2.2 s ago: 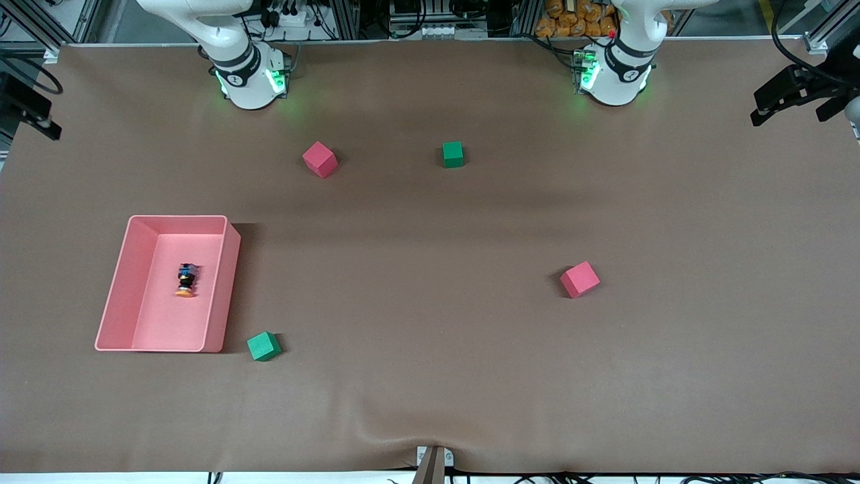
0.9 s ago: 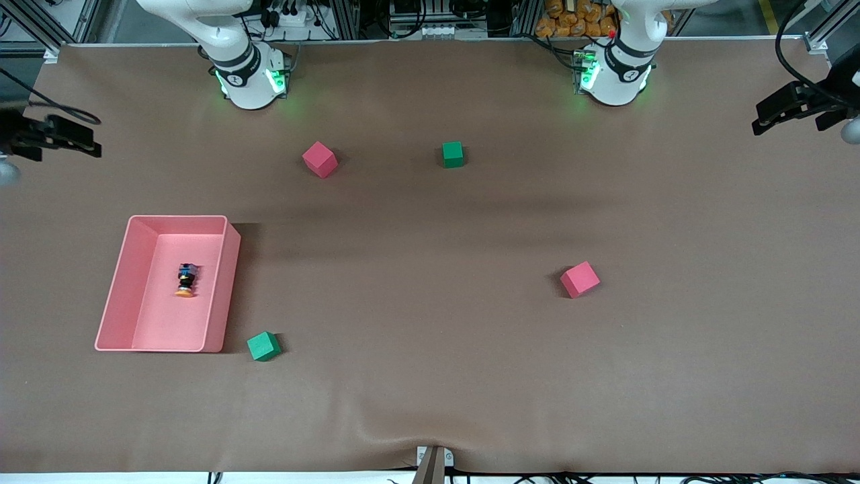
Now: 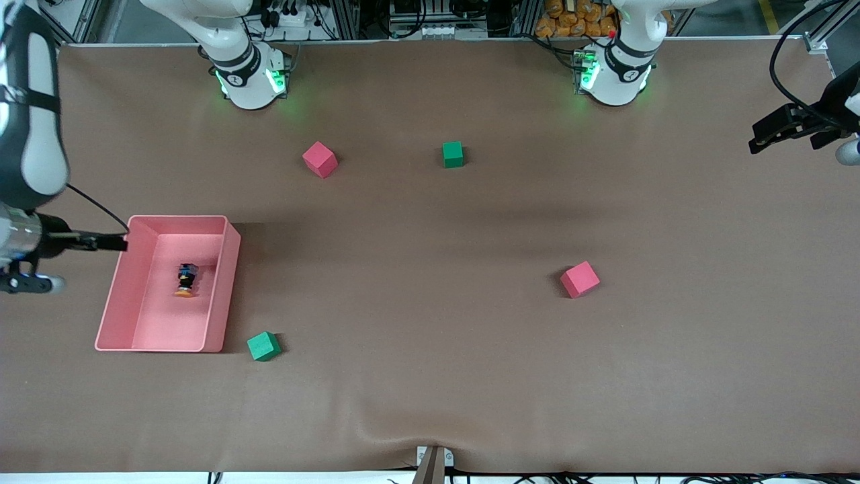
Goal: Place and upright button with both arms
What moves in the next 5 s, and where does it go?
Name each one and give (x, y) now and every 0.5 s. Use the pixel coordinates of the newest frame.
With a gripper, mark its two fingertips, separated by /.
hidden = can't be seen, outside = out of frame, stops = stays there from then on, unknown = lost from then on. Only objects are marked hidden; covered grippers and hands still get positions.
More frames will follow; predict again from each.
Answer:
black push button with orange cap: (185, 280) (185, 280) (185, 280) (185, 280) (185, 280) (175, 276) (190, 262) (303, 247) (389, 247) (441, 253) (459, 249)
robot's left gripper: (754, 149)/(811, 143) (757, 151)/(813, 145) (763, 150)/(819, 143) (762, 150)/(819, 143) (762, 138)/(823, 133) (737, 114)/(800, 112) (745, 99)/(812, 96) (764, 93)/(831, 89) (742, 89)/(807, 86) (744, 113)/(806, 111) (763, 114)/(827, 110)
robot's right gripper: (79, 242)/(121, 244) (128, 268)/(166, 269) (158, 280)/(194, 281) (163, 276)/(198, 275) (168, 278)/(199, 276) (174, 283)/(187, 281) (158, 257)/(173, 251) (307, 248)/(322, 241) (397, 252)/(412, 250) (439, 256)/(452, 257) (455, 246)/(467, 247)

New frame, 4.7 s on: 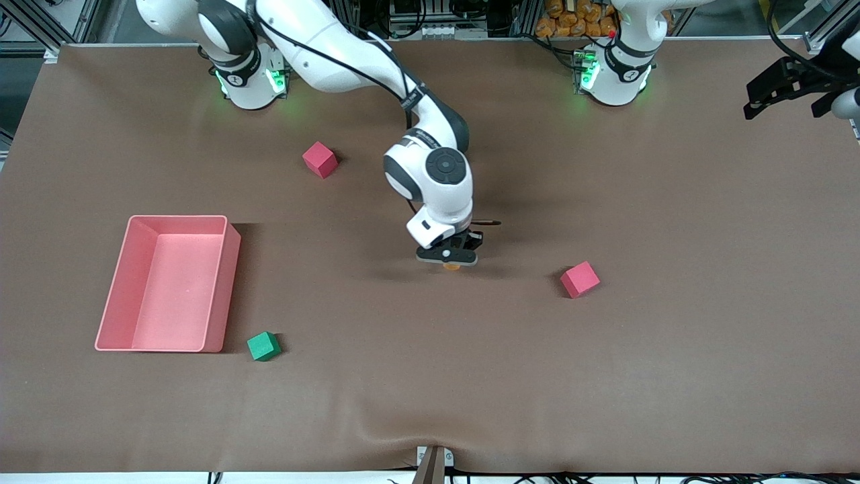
robot's left gripper: (749, 115)/(812, 112) (769, 114)/(833, 109) (775, 114)/(838, 109) (778, 116)/(842, 110) (785, 122)/(849, 116) (776, 130)/(838, 125) (769, 141)/(829, 136) (757, 149)/(816, 144) (682, 172)/(734, 171) (552, 190)/(597, 195) (459, 218)/(499, 219)
robot's right gripper: (448, 252)/(460, 254) (456, 244)/(471, 245) (448, 244)/(484, 245) (422, 252)/(463, 251) (350, 254)/(394, 247) (244, 238)/(293, 226) (137, 221)/(190, 211) (10, 177)/(69, 172) (6, 152)/(62, 152) stops

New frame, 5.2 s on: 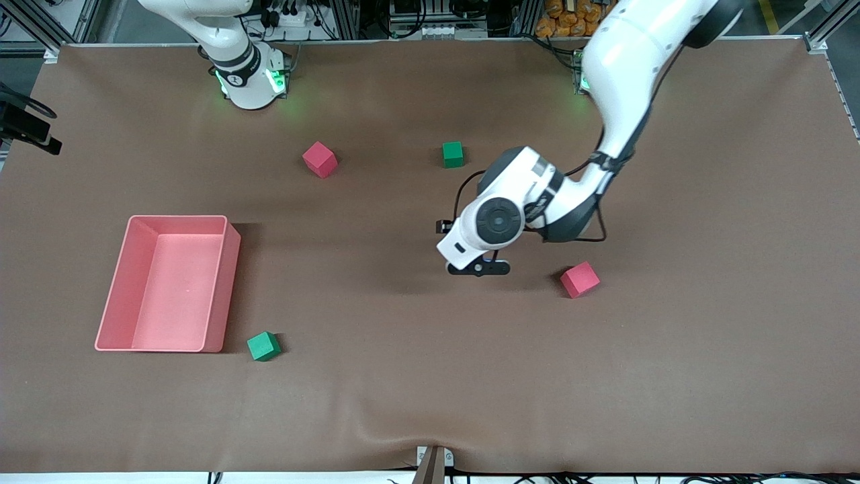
black push button with orange cap: hidden hidden hidden hidden hidden hidden (457, 266) (429, 265) (416, 251) (416, 265) (421, 273)
robot's left gripper: (449, 228)/(487, 228) (447, 231)/(481, 231) (453, 233)/(481, 233) (450, 240)/(474, 239) (455, 240)/(469, 240) (455, 250)/(468, 249) (453, 257)/(466, 256) (419, 264)/(432, 260) (407, 257)/(419, 253) (405, 269)/(418, 268) (417, 282)/(429, 281)
robot's right gripper: (2, 146)/(58, 149) (2, 145)/(57, 148) (2, 145)/(57, 148) (2, 146)/(58, 148) (3, 147)/(58, 150) outside/(49, 147) outside/(45, 143) outside/(46, 143) (9, 143)/(62, 151) (16, 156)/(73, 156) (30, 154)/(87, 152)

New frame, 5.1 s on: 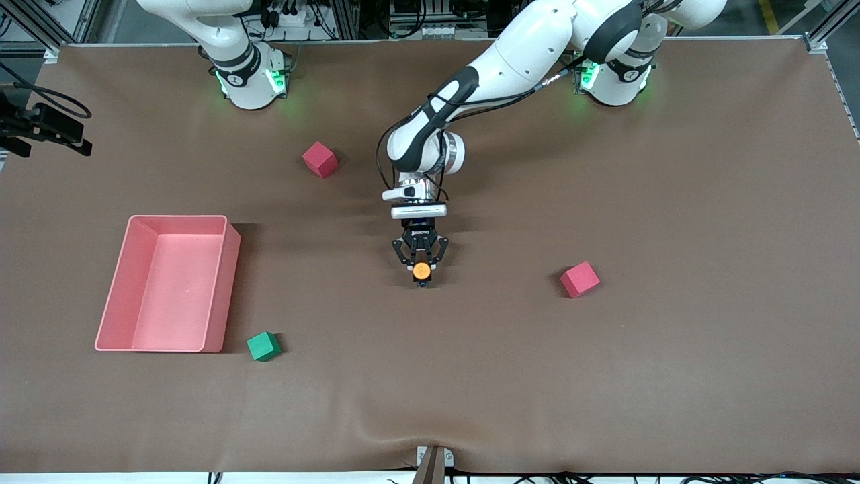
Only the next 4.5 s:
robot's left gripper: (416, 282)/(429, 281) (419, 282)/(432, 281) (405, 269)/(438, 264) (391, 235)/(427, 221) (443, 239)/(486, 219) (604, 236)/(655, 220) (699, 213)/(757, 206) (716, 184)/(775, 179) (731, 165)/(792, 161) (742, 146)/(802, 140)
robot's right gripper: (31, 152)/(88, 150) (32, 148)/(88, 147) (30, 147)/(86, 146) (46, 143)/(102, 140) (54, 141)/(110, 137) (57, 142)/(114, 136) (63, 132)/(121, 124) (83, 149)/(139, 141) (66, 170)/(123, 165) (45, 186)/(101, 184)

